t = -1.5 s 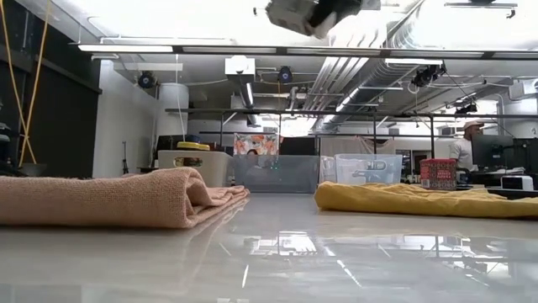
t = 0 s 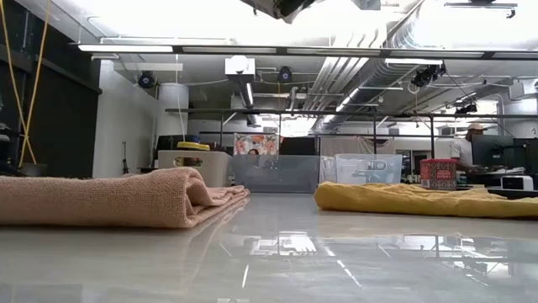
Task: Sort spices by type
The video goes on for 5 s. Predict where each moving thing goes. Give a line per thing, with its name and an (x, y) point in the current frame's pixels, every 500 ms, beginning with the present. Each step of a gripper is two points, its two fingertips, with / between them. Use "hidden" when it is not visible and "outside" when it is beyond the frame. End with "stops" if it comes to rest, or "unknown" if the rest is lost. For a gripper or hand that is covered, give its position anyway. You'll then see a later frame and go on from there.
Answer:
robot's left gripper: (258, 0)/outside (224, 15)/(224, 9) outside outside outside outside outside outside outside outside outside
robot's right gripper: (286, 15)/(287, 20) (300, 5)/(309, 17) outside outside outside outside outside outside outside outside outside

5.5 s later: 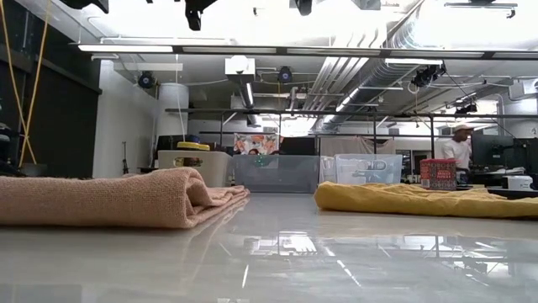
spice jar with white label: hidden hidden (336, 60) (364, 140) (368, 162) (367, 167) stops
robot's left gripper: outside (234, 15)/outside (199, 52)/(204, 16) (202, 60)/(208, 23) (205, 54)/(210, 20) (204, 58)/(210, 23) (203, 59)/(211, 26) (193, 71)/(202, 38) (109, 36)/(100, 23) outside outside
robot's right gripper: outside outside (348, 75)/(361, 81) (362, 145)/(377, 147) (358, 161)/(375, 162) (358, 167)/(377, 169) (359, 154)/(378, 155) (348, 95)/(363, 98) (340, 77)/(354, 85) (382, 102)/(383, 103) (390, 100)/(391, 100)

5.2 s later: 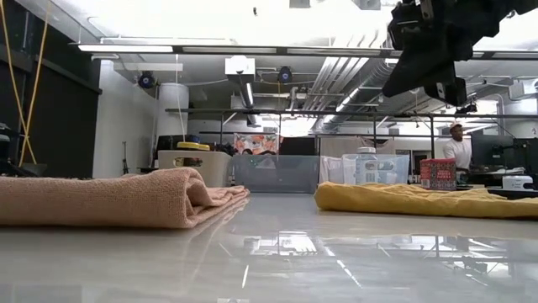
spice jar with white label: hidden hidden hidden hidden hidden (10, 128) (44, 125) (70, 123) stops
robot's left gripper: outside outside outside outside outside (0, 31)/(0, 31) outside (256, 11)/(256, 11) outside outside (113, 71)/outside
robot's right gripper: (384, 95)/(384, 96) (384, 95)/(384, 95) (384, 95)/(384, 96) (385, 96)/(385, 97) (385, 96)/(385, 97) (388, 99)/(388, 99) (392, 101)/(392, 102) (391, 100)/(391, 100) (391, 100)/(391, 100) (393, 102)/(393, 102) (399, 109)/(399, 109)

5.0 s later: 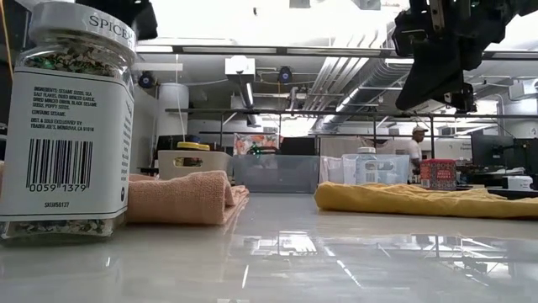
spice jar with white label: (70, 123) (142, 69) (213, 16) (265, 39) (302, 91) (336, 124) (357, 147) (353, 165) (355, 172) (359, 175) (362, 179)
robot's left gripper: (113, 71)/outside (107, 113)/(60, 65) outside (266, 49)/(264, 45) (294, 84)/(296, 81) (341, 103)/(348, 101) (349, 139)/(356, 140) (339, 146)/(347, 148) (338, 146)/(345, 148) (350, 140)/(358, 139) (340, 144)/(348, 143)
robot's right gripper: (399, 109)/(399, 109) (400, 110)/(400, 110) (363, 22)/(363, 22) outside (339, 37)/(351, 52) (358, 40)/(377, 51) (357, 39)/(377, 52) (357, 39)/(378, 53) (371, 58)/(396, 67) stops

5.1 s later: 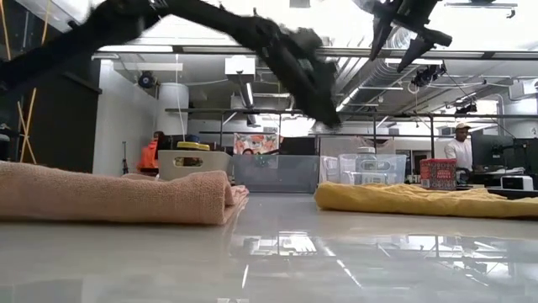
spice jar with white label: (363, 179) (363, 179) (363, 179) (364, 179) (361, 174) (346, 157) (324, 131) (333, 142) (338, 140) (348, 148) (348, 162)
robot's left gripper: (330, 124)/(337, 122) (268, 37)/(269, 21) outside outside outside outside outside outside stops
robot's right gripper: (372, 64)/(398, 74) (352, 128)/(364, 134) (360, 160)/(354, 163) (367, 181)/(355, 181) (358, 189)/(349, 187) (338, 144)/(334, 142) (311, 127)/(316, 132) (317, 134)/(325, 137) (328, 121)/(340, 124) (337, 137)/(353, 139) (338, 147)/(353, 148)

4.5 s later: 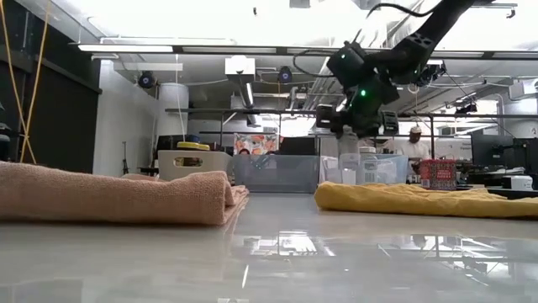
spice jar with white label: (348, 148) (348, 162) (346, 167) stops
robot's right gripper: (337, 137)/(353, 139) (338, 147)/(353, 148) (335, 148)/(355, 149) (333, 136)/(354, 135) (341, 77)/(360, 81) (322, 60)/(331, 77) (320, 44)/(325, 67) (324, 6)/(331, 42) (327, 2)/(336, 38) (332, 16)/(342, 49) (333, 17)/(342, 50)

